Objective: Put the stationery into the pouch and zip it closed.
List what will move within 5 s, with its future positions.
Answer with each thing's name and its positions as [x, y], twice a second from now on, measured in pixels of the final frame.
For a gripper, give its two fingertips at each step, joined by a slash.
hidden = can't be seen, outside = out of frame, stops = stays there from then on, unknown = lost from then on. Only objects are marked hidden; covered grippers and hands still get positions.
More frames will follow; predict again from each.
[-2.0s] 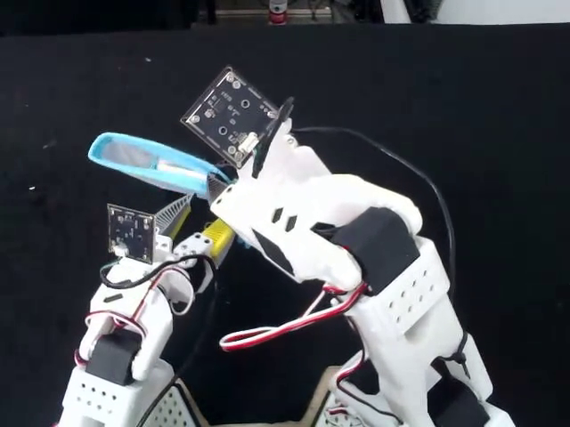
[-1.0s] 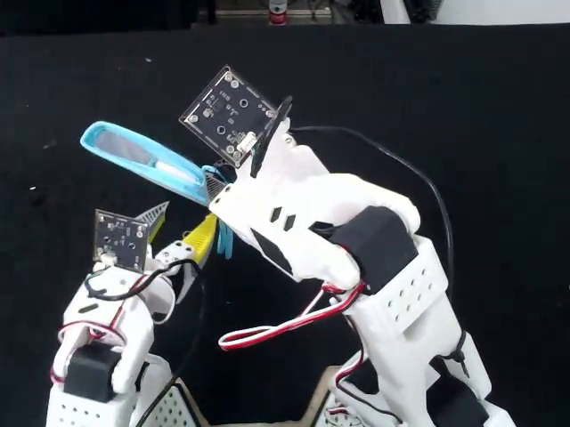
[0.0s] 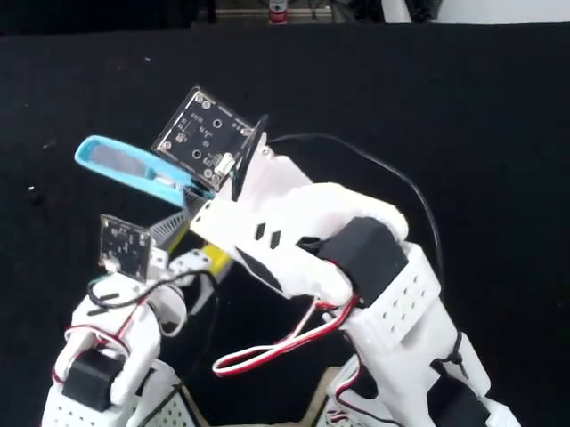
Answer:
translucent blue zipper pouch: [148, 174] [153, 158] [148, 158] [143, 158] [144, 159] [146, 159] [145, 159] [145, 159] [148, 159] [151, 158] [145, 160]
left gripper: [197, 208]/[237, 233] [187, 186]/[225, 212] [177, 188]/[219, 209] [167, 189]/[212, 206] [172, 188]/[213, 204] [172, 188]/[213, 204] [172, 189]/[213, 204] [173, 189]/[215, 201] [175, 187]/[217, 202] [178, 185]/[219, 204] [170, 186]/[210, 207]
right gripper: [184, 188]/[193, 181] [186, 189]/[195, 182] [188, 201]/[199, 189] [191, 213]/[204, 195] [206, 214]/[221, 191] [209, 216]/[225, 193] [207, 209]/[222, 186] [214, 194]/[225, 176] [215, 191]/[224, 178] [214, 191]/[221, 183] [206, 195]/[213, 188]

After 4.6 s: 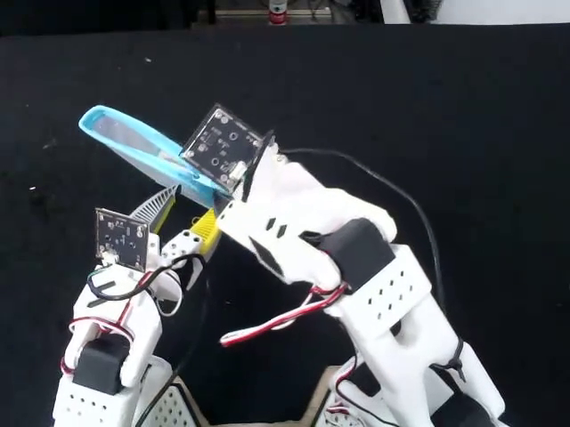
translucent blue zipper pouch: [151, 158] [144, 161] [136, 163] [131, 161] [130, 157] [128, 152] [134, 151] [163, 147] [170, 160] [167, 168] [165, 169]
left gripper: [179, 184]/[219, 205] [167, 187]/[208, 207] [155, 190]/[196, 209] [147, 190]/[176, 208] [135, 195]/[171, 209] [123, 201]/[167, 210] [132, 194]/[169, 210] [151, 192]/[170, 194] [157, 196]/[168, 200] [154, 204]/[164, 208] [152, 206]/[162, 209]
right gripper: [214, 191]/[221, 184] [204, 196]/[211, 188] [193, 201]/[200, 193] [176, 211]/[184, 202] [172, 208]/[180, 199] [168, 204]/[177, 195] [169, 203]/[178, 194] [176, 197]/[184, 188] [188, 189]/[197, 180] [208, 176]/[219, 158] [181, 199]/[196, 167]

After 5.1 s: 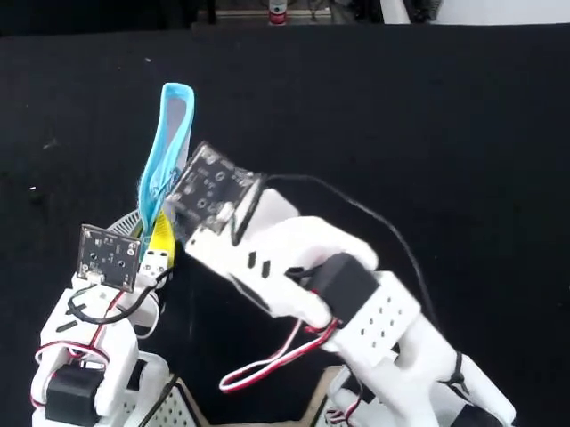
left gripper: [152, 206]/[162, 209] [145, 206]/[155, 209] [152, 206]/[162, 209] [154, 205]/[164, 208] [153, 205]/[163, 208] [151, 206]/[160, 208] [153, 206]/[163, 209] [153, 210]/[162, 214] [155, 212]/[165, 217] [158, 213]/[168, 219] [159, 214]/[169, 219]
right gripper: [173, 206]/[189, 170] [155, 193]/[175, 158] [179, 176]/[191, 156] [184, 173]/[194, 154] [182, 180]/[200, 147] [168, 181]/[190, 146] [177, 176]/[188, 157] [179, 149]/[185, 142] [203, 100]/[209, 93] [209, 81]/[216, 74] [233, 91]/[244, 82]

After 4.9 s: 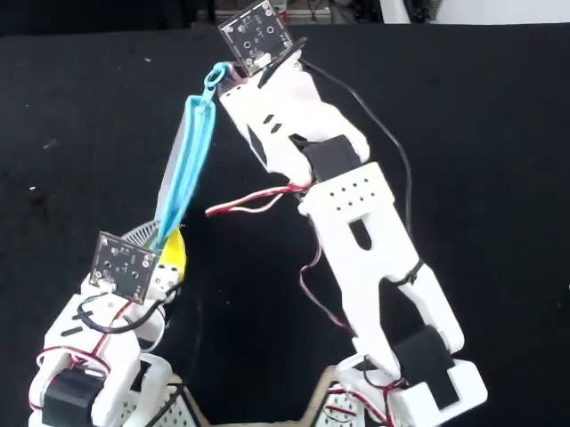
translucent blue zipper pouch: [183, 173] [142, 155] [101, 137] [136, 137] [183, 144] [208, 162] [222, 186] [236, 210] [239, 215] stops
left gripper: [167, 220]/[177, 225] [126, 193]/[138, 195] [86, 166]/[99, 164] [126, 163]/[140, 165] [183, 165]/[197, 168] [195, 171]/[210, 175] [177, 181]/[194, 189] [160, 192]/[178, 202] [143, 212]/[157, 220] [126, 236]/[136, 240] [118, 243]/[128, 246]
right gripper: [220, 79]/[231, 69] [284, 139]/[295, 130] [348, 198]/[360, 192] [351, 227]/[363, 222] [346, 236]/[357, 230] [345, 236]/[356, 231] [345, 237]/[356, 231] [345, 237]/[355, 232] [358, 237]/[369, 233] [374, 237]/[385, 235] [383, 240]/[393, 238]

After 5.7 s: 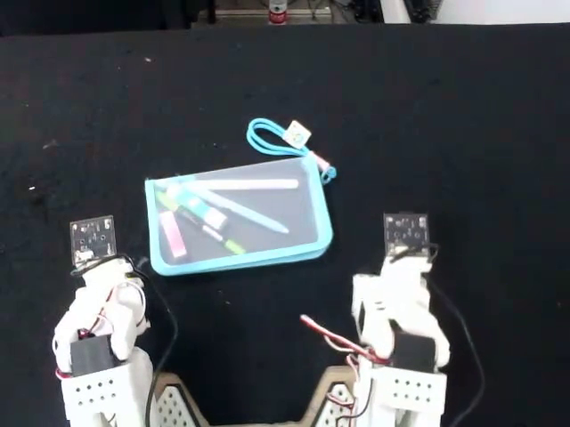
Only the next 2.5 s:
right gripper: [392, 246]/[402, 245] [385, 249]/[395, 248] [380, 253]/[390, 251] stops

